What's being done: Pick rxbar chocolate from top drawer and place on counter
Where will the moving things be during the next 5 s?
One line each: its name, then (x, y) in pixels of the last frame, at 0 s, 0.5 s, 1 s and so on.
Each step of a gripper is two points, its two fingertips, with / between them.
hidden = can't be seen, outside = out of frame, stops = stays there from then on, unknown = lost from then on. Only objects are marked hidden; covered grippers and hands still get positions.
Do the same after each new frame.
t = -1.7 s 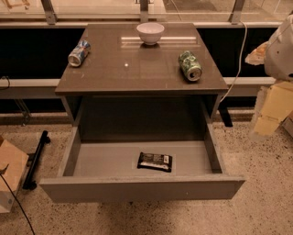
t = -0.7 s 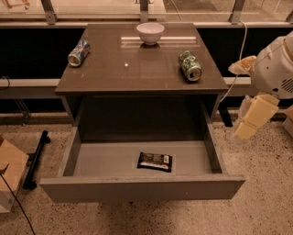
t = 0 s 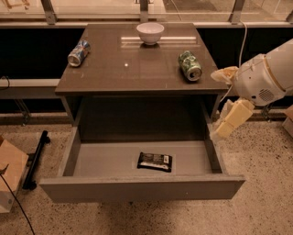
robot gripper with yellow fingers: (211, 75)/(212, 139) (206, 77)/(205, 140) (200, 79)/(198, 141) (190, 87)/(189, 145) (182, 92)/(181, 148) (177, 96)/(177, 151) (173, 101)/(173, 153) (167, 108)/(168, 157) (162, 115)/(164, 161) (159, 121)/(161, 165) (157, 125)/(159, 169)

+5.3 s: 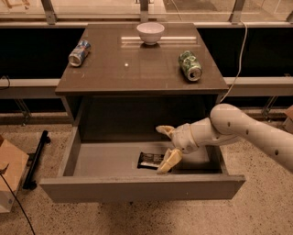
black rxbar chocolate bar: (155, 162) (155, 162) (155, 162) (155, 162) (154, 161) (153, 159) (152, 156) (152, 143) (150, 127) (148, 106) (144, 82)
robot gripper with yellow fingers: (156, 129)/(157, 173) (155, 132)/(157, 175) (155, 135)/(157, 176) (155, 138)/(154, 174) (151, 145)/(146, 167) (148, 149)/(141, 162) (145, 146)/(138, 158) (145, 134)/(138, 148) (142, 117)/(135, 132) (139, 95)/(133, 111) (135, 71)/(130, 88)

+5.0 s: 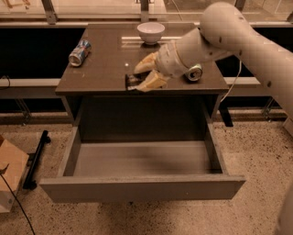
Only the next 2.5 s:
black rxbar chocolate bar: (144, 82) (145, 60) (145, 55) (142, 54) (136, 53) (136, 69)
robot gripper with yellow fingers: (135, 71)/(130, 88) (137, 50)/(133, 66) (139, 44)/(133, 59) (136, 43)/(130, 58) (131, 41)/(125, 56) (133, 36)/(125, 63)

